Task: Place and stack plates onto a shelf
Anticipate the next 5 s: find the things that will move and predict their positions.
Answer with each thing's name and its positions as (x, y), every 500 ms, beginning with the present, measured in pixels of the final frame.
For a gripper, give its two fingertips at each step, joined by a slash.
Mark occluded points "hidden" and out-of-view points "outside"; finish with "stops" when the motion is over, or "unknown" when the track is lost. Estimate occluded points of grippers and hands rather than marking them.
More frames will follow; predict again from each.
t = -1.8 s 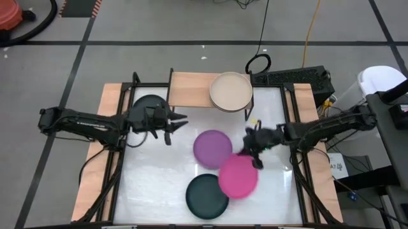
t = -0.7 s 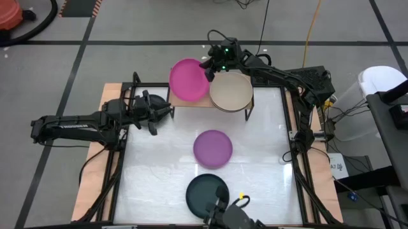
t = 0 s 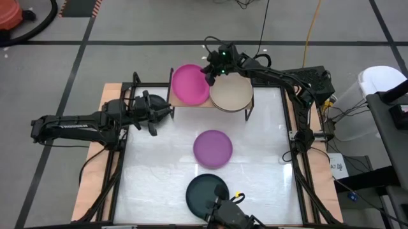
dark gray plate: (150, 111) (150, 111) (150, 111) (150, 111) (150, 111) (150, 111) (149, 111) (148, 101) (151, 72) (185, 72) (191, 82)
robot's left gripper: (171, 105)/(172, 110) (171, 105)/(172, 110) (172, 107)/(173, 111) (162, 104)/(165, 108) (156, 119)/(158, 122) (157, 122)/(160, 125) (154, 123)/(156, 126) (155, 116)/(155, 116) (165, 83)/(165, 83) (187, 92)/(187, 93) (191, 97)/(191, 98)
robot's right gripper: (202, 71)/(202, 70) (200, 70)/(201, 68) (204, 64)/(205, 61) (235, 98)/(235, 93) (249, 121)/(248, 116) (248, 126)/(246, 121) stops

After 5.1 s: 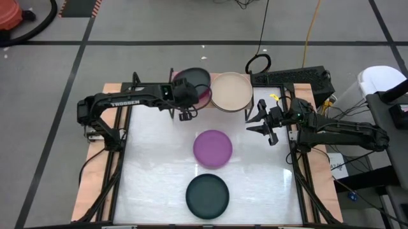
robot's left gripper: (191, 97)/(191, 99) (190, 95)/(192, 101) (187, 92)/(189, 99) (189, 86)/(192, 93) (188, 89)/(190, 95) (182, 78)/(186, 84) (190, 102)/(193, 110) (189, 121)/(191, 129) stops
robot's right gripper: (247, 128)/(245, 123) (247, 128)/(245, 123) (247, 128)/(245, 123) (246, 127)/(245, 122) (245, 127)/(244, 122) (245, 128)/(243, 123) (242, 128)/(241, 123) (233, 136)/(232, 132) (224, 139)/(224, 135) (222, 134)/(223, 130) (223, 134)/(224, 130)

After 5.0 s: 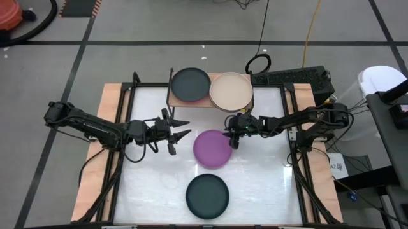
purple plate: (213, 149) (213, 149) (213, 149) (213, 147) (214, 146) (215, 145) (214, 139) (205, 97) (195, 80) (191, 82) (190, 84)
robot's left gripper: (190, 123)/(191, 130) (190, 123)/(191, 130) (190, 123)/(192, 130) (190, 122)/(192, 129) (190, 122)/(192, 129) (190, 122)/(192, 129) (188, 121)/(190, 129) (179, 121)/(182, 129) stops
robot's right gripper: (222, 133)/(224, 130) (223, 134)/(224, 130) (223, 134)/(225, 131) (223, 136)/(224, 133) (222, 135)/(222, 134) (220, 128)/(220, 128) (219, 120)/(219, 120) (222, 76)/(222, 76) (205, 63)/(205, 63) (203, 66)/(204, 65) (205, 69)/(208, 64)

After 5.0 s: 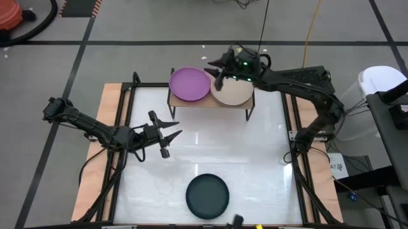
dark green plate: (207, 197) (207, 197) (207, 197) (207, 197) (207, 197) (207, 197) (207, 197) (207, 196) (202, 191) (202, 147) (197, 84)
robot's left gripper: (180, 123)/(183, 130) (196, 138)/(197, 146) (209, 161)/(209, 168) (208, 164)/(208, 170) (208, 164)/(208, 170) (208, 164)/(208, 170) (208, 162)/(208, 171) (204, 170)/(205, 178) (202, 174)/(202, 174) (196, 126)/(196, 126) (182, 69)/(182, 69)
robot's right gripper: (205, 69)/(208, 64) (231, 79)/(233, 73) (243, 95)/(245, 89) (243, 106)/(243, 100) stops

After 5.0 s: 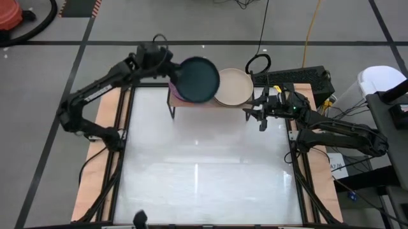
robot's left gripper: (181, 67)/(181, 67) (174, 69)/(176, 70) (173, 61)/(178, 65) (168, 67)/(171, 71) (167, 99)/(168, 103) (165, 114)/(165, 118) (164, 121)/(164, 124) (165, 122)/(165, 125) (166, 127)/(166, 127) stops
robot's right gripper: (243, 108)/(244, 103) (243, 108)/(244, 103) (246, 107)/(246, 102) (262, 107)/(263, 101) (276, 107)/(276, 106) (276, 108)/(276, 108) (261, 113)/(261, 113) (258, 115)/(258, 115) stops

